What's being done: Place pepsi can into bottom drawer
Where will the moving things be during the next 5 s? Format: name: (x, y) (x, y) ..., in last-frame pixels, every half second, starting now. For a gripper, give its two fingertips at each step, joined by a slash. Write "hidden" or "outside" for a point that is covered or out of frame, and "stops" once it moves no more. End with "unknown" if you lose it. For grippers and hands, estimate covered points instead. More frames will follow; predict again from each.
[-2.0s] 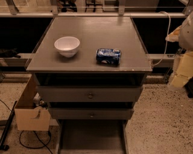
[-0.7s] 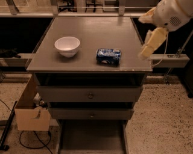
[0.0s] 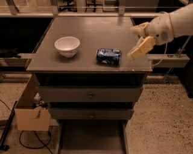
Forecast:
robot gripper: (128, 58)/(131, 29) (119, 60)/(122, 32) (114, 61)/(117, 31) (121, 59)/(122, 28) (128, 56)/(131, 29) (122, 56)/(124, 28) (117, 59)/(119, 29) (115, 64)/(117, 38) (113, 66)/(116, 45) (111, 68)/(114, 52) (110, 69)/(114, 55)

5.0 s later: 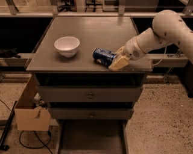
blue pepsi can: (105, 57) (105, 57) (105, 57) (108, 54) (110, 50) (117, 53) (127, 67) (127, 82) (127, 97) (125, 112) (120, 128)
robot gripper: (110, 69)/(114, 55) (110, 69)/(114, 55) (110, 69)/(114, 55) (113, 65)/(117, 51) (116, 61)/(119, 47) (124, 66)/(127, 49) (134, 83)/(138, 63) (133, 99)/(137, 78) (133, 115)/(137, 93) (130, 130)/(134, 109) (125, 145)/(128, 125)

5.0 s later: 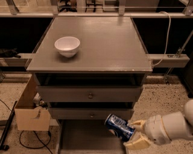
blue pepsi can: (120, 128) (116, 135) (113, 138) (110, 138) (107, 138) (105, 143) (100, 141) (100, 141) (100, 140) (100, 139) (102, 137)
robot gripper: (125, 145)/(128, 125) (121, 151)/(124, 132) (118, 153)/(120, 134) (115, 153)/(117, 134) (112, 152)/(115, 134) (109, 153)/(111, 141) (103, 152)/(106, 139) (103, 152)/(105, 139) (102, 151)/(105, 138) (103, 149)/(105, 136) (104, 146)/(107, 134)

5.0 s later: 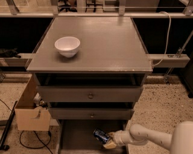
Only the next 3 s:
blue pepsi can: (102, 137) (101, 137) (100, 139) (99, 140) (99, 140) (99, 141) (100, 142)
robot gripper: (104, 146)/(107, 134) (103, 146)/(106, 135) (102, 147)/(105, 136) (101, 149)/(105, 137) (101, 149)/(105, 137) (102, 150)/(105, 136) (103, 153)/(106, 133)

